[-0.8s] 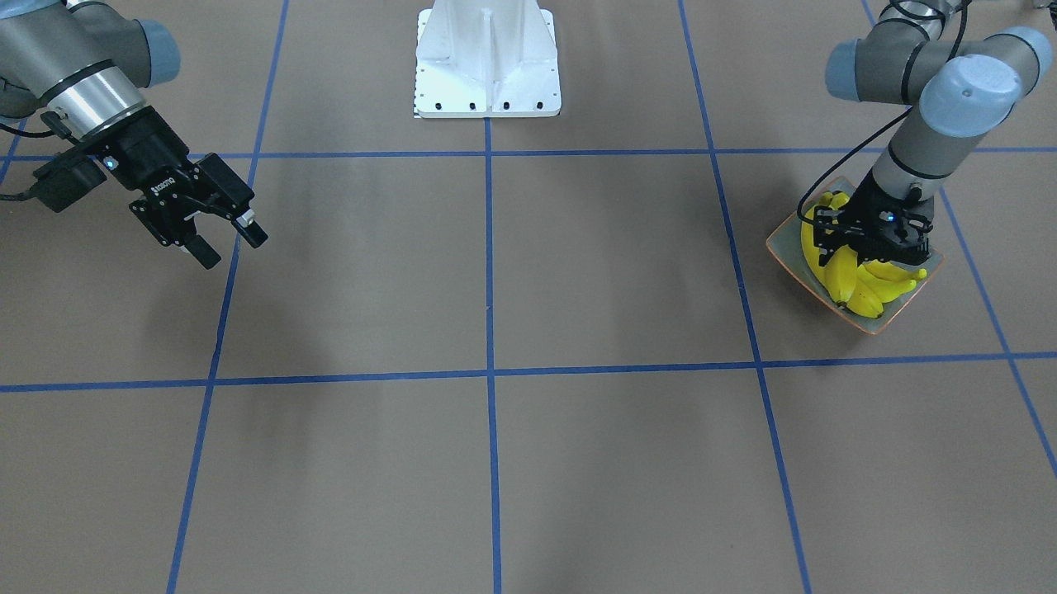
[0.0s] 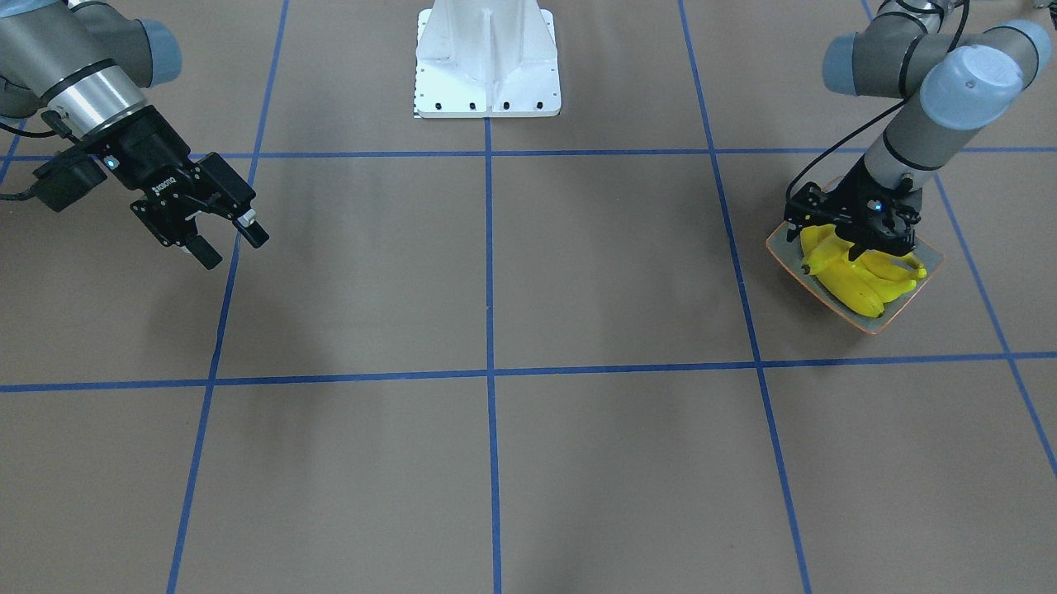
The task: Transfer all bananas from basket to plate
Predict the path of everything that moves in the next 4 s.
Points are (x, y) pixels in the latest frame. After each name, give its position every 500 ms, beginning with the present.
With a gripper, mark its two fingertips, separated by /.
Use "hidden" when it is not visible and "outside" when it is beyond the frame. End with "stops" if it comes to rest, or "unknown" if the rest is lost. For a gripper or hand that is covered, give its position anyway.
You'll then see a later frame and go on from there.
robot's left gripper: (846, 257)/(790, 239) (825, 254)/(767, 236) (864, 267)/(800, 252) (936, 282)/(865, 274) (1010, 288)/(935, 280) (1044, 283)/(968, 270) outside/(989, 258) outside/(990, 245) outside/(990, 241)
robot's right gripper: (259, 245)/(216, 265) (217, 260)/(173, 278) (94, 286)/(40, 299) outside outside outside outside stops

